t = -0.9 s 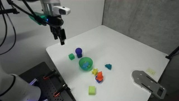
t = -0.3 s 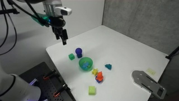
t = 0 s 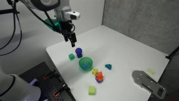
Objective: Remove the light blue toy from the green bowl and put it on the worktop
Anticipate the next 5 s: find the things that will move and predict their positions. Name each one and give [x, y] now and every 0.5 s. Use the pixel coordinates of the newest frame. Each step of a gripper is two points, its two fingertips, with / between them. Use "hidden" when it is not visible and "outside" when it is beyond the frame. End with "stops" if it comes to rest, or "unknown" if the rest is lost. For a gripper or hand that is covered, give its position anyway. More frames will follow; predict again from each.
gripper: [73, 47]/[67, 42] [87, 55]/[81, 49] [98, 67]/[93, 58] [100, 73]/[96, 65] [93, 68]/[89, 61] [89, 67]/[85, 62] [86, 68]/[82, 63] [86, 66]/[82, 61] [88, 66]/[83, 62] [88, 67]/[85, 64] [90, 63]/[89, 62]

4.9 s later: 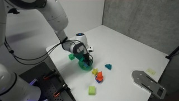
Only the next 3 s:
light blue toy: [86, 64] [92, 59] [101, 59] [102, 64] [103, 70] [105, 75] [105, 75]
gripper: [89, 64]/[88, 63] [94, 58]/[93, 58] [102, 58]/[102, 58] [104, 62]/[102, 61] [106, 61]/[101, 57] [103, 52]/[98, 49] [95, 45]/[90, 41]

